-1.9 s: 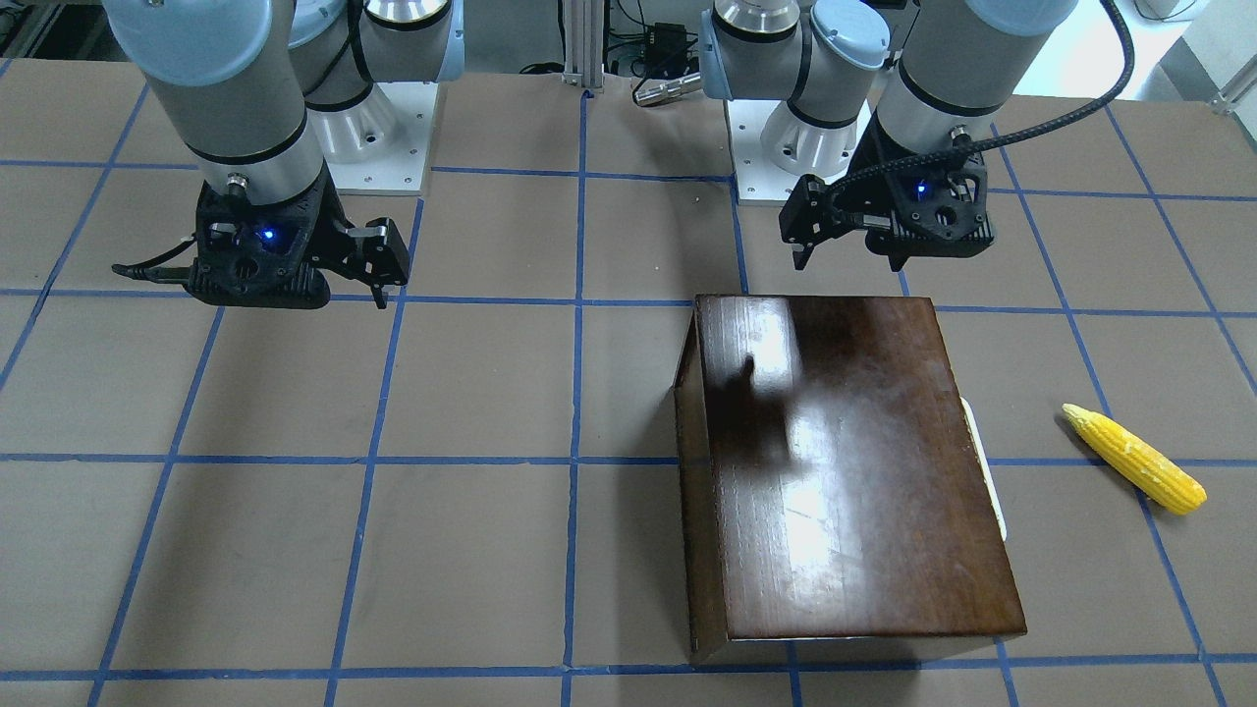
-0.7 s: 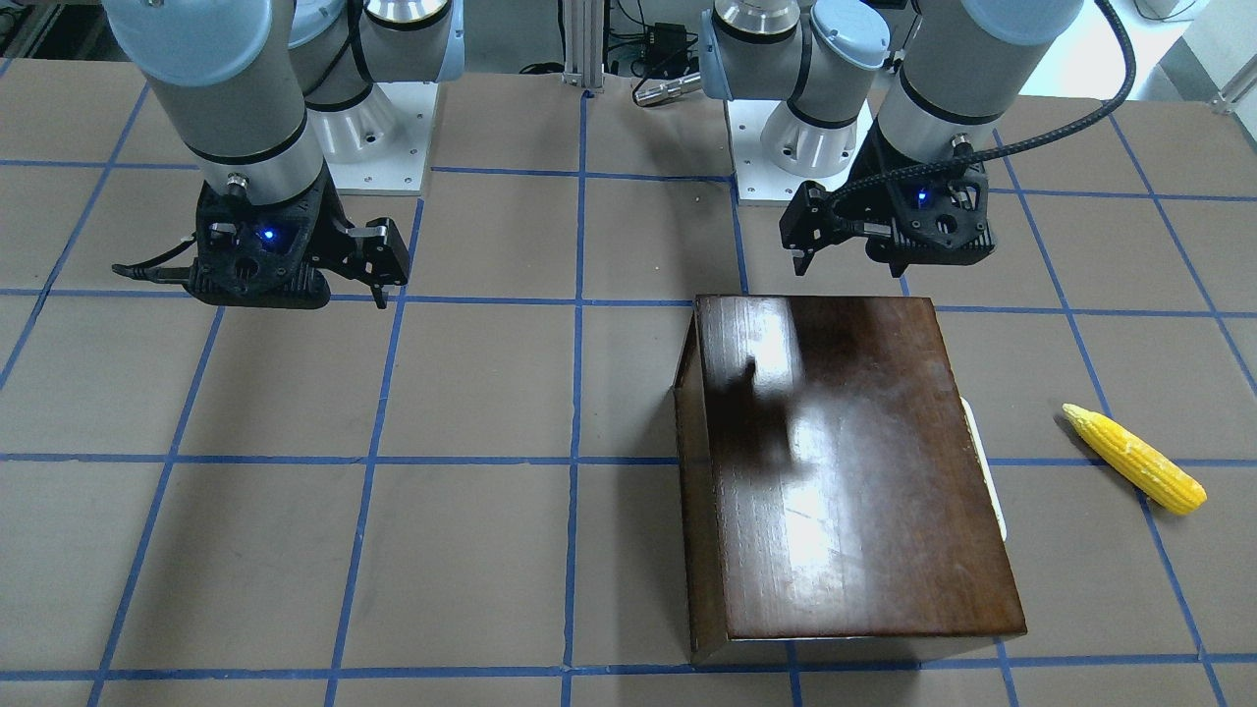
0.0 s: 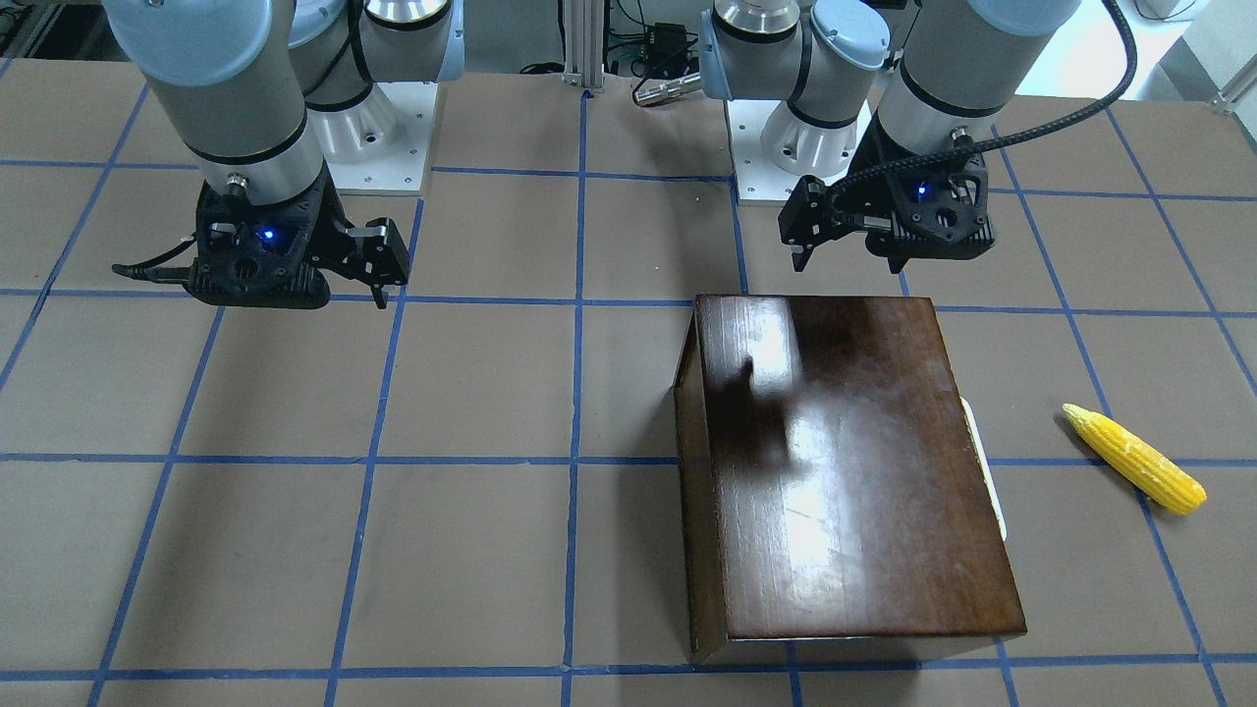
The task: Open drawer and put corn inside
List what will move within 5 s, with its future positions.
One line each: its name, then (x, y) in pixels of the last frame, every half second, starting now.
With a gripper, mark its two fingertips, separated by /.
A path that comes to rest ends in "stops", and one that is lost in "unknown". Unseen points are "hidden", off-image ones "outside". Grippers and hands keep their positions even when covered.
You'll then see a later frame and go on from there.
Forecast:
robot's left gripper: (885, 268)/(799, 267) (884, 273)/(798, 271) (891, 273)/(804, 272) (948, 291)/(860, 291) (1059, 327)/(971, 321) (1124, 370)/(1043, 357) (1127, 410)/(1055, 392) (1083, 437)/(1023, 420) (1041, 456)/(991, 439) (1024, 464)/(977, 449) (1015, 469)/(970, 454)

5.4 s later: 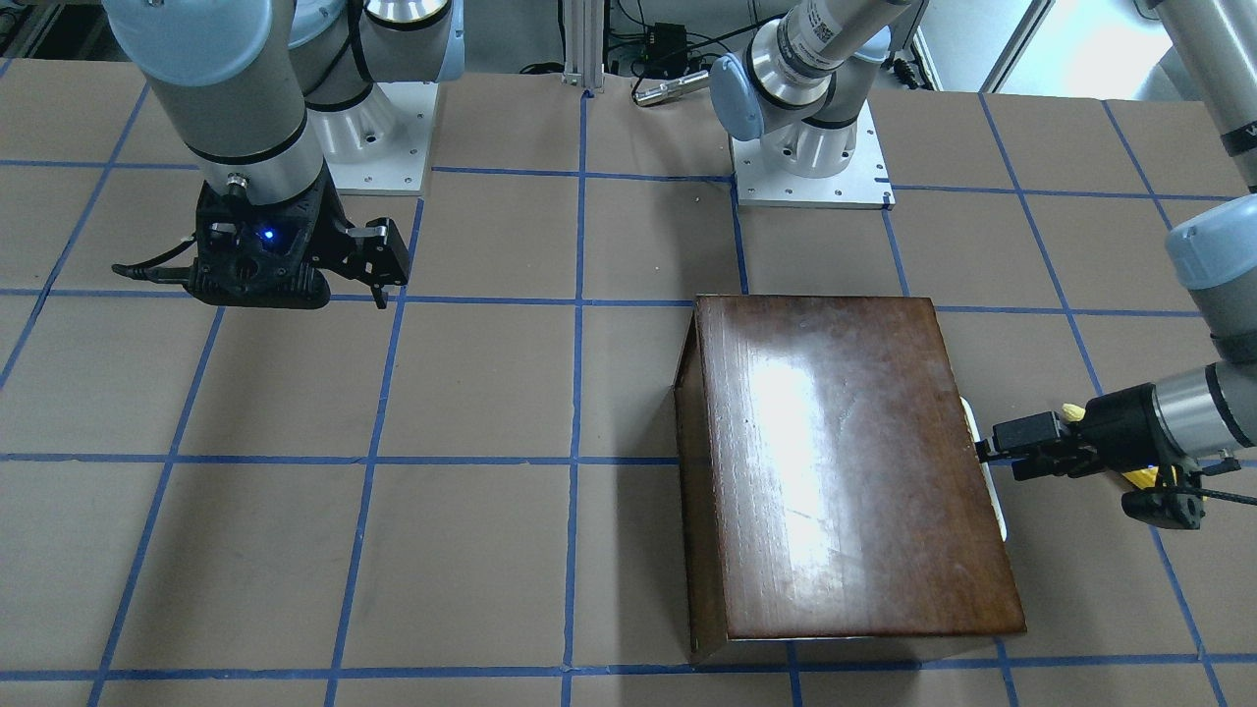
wooden drawer with white handle: (856, 471) (856, 471) (856, 471) (859, 471) (864, 471) (875, 471) (887, 471) (896, 471) (902, 471) (909, 471) (917, 471)
robot's left gripper: (1009, 471)/(965, 456) (1002, 474)/(960, 459) (998, 474)/(957, 460) (994, 476)/(954, 463) (1002, 477)/(961, 464) (1017, 475)/(978, 464) (1025, 475)/(986, 464) (1037, 473)/(999, 463) (1043, 472)/(1005, 463) (1052, 473)/(1013, 462) (1064, 475)/(1022, 463)

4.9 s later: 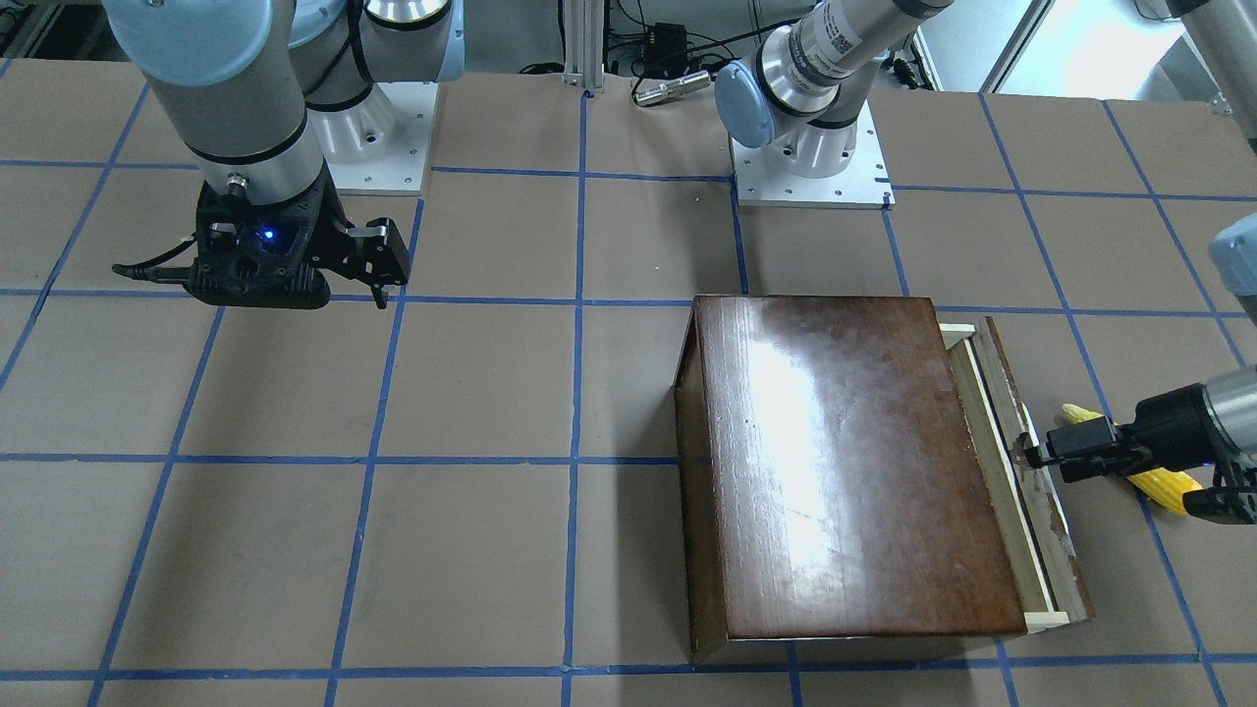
wooden drawer with white handle: (915, 471) (927, 471) (938, 471) (951, 471) (960, 471) stops
robot's left gripper: (1062, 475)/(1021, 464) (1074, 474)/(1032, 463) (1091, 476)/(1047, 464) (1099, 473)/(1055, 462) (1107, 471)/(1061, 459) (1124, 476)/(1076, 463) (1134, 471)/(1084, 458) (1209, 444)/(1158, 443) (1245, 436)/(1197, 454) (1203, 439)/(1163, 468) (1189, 430)/(1152, 469)

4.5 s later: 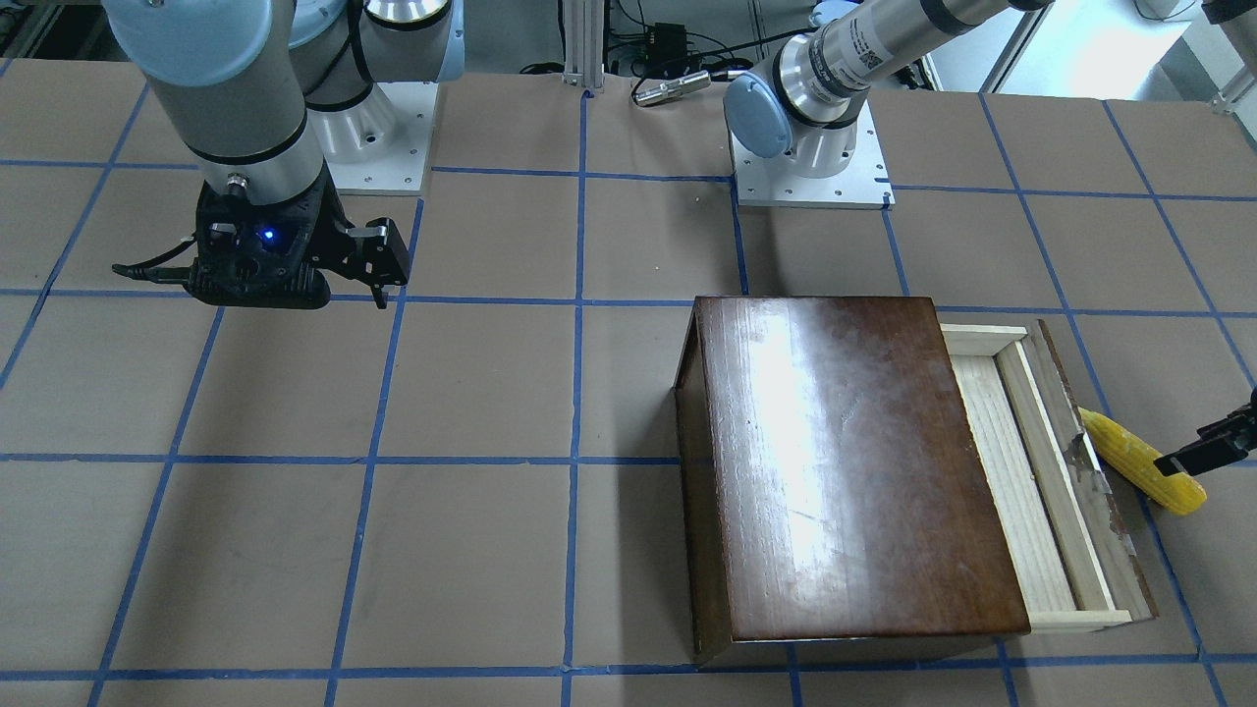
yellow corn cob: (1135, 460) (1135, 460) (1137, 460) (1139, 460) (1178, 454) (1213, 448) (1155, 450) (1098, 452) (1049, 460) (1022, 476) (1019, 482)
robot's left gripper: (1202, 438)/(1162, 467) (1188, 431)/(1151, 469) (1172, 437)/(1141, 481) (1155, 452)/(1136, 481) (1174, 469)/(1161, 487) (1250, 457)/(1230, 472) (1243, 429)/(1225, 435) (1137, 447)/(1115, 449) (1054, 476)/(1034, 476) (1024, 490)/(1008, 490) (1039, 494)/(1003, 493)

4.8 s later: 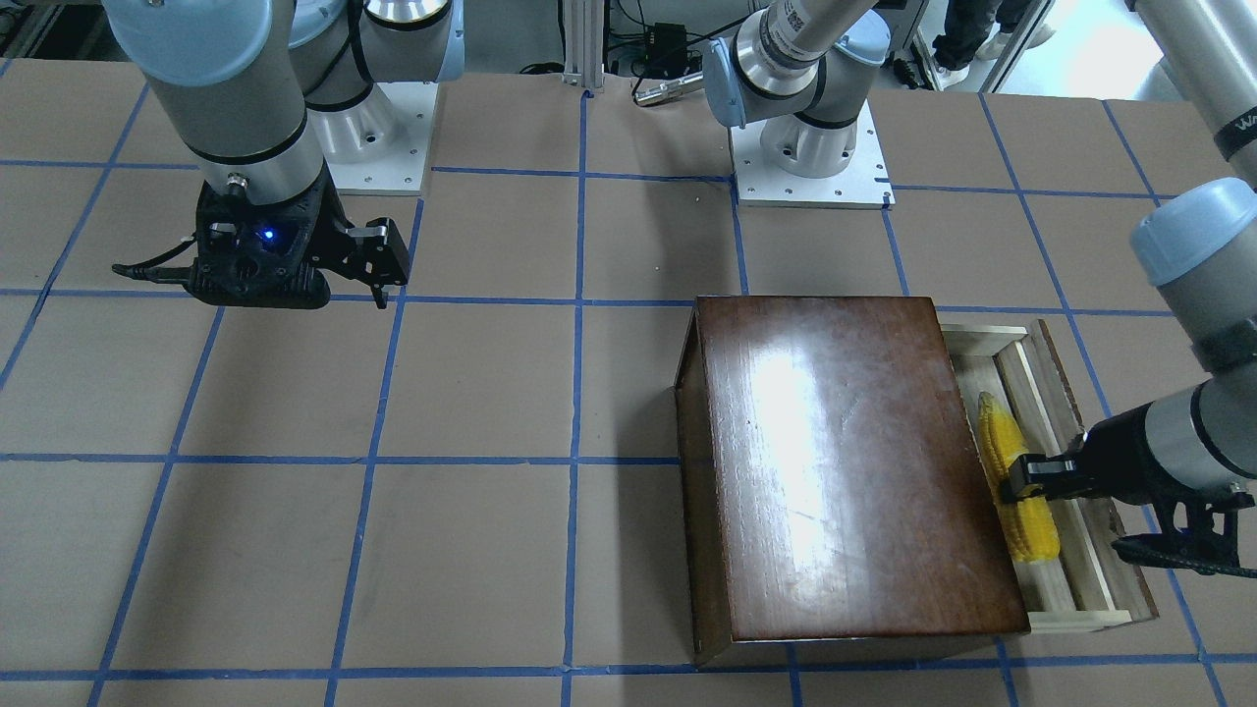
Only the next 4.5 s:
robot's left gripper: (1026, 493)/(1004, 492) (1074, 486)/(1006, 484) (1103, 452)/(1021, 449) (1071, 418)/(969, 404) (984, 378)/(880, 357) (909, 343)/(814, 328) (880, 301)/(789, 293) (881, 291)/(791, 286) stops

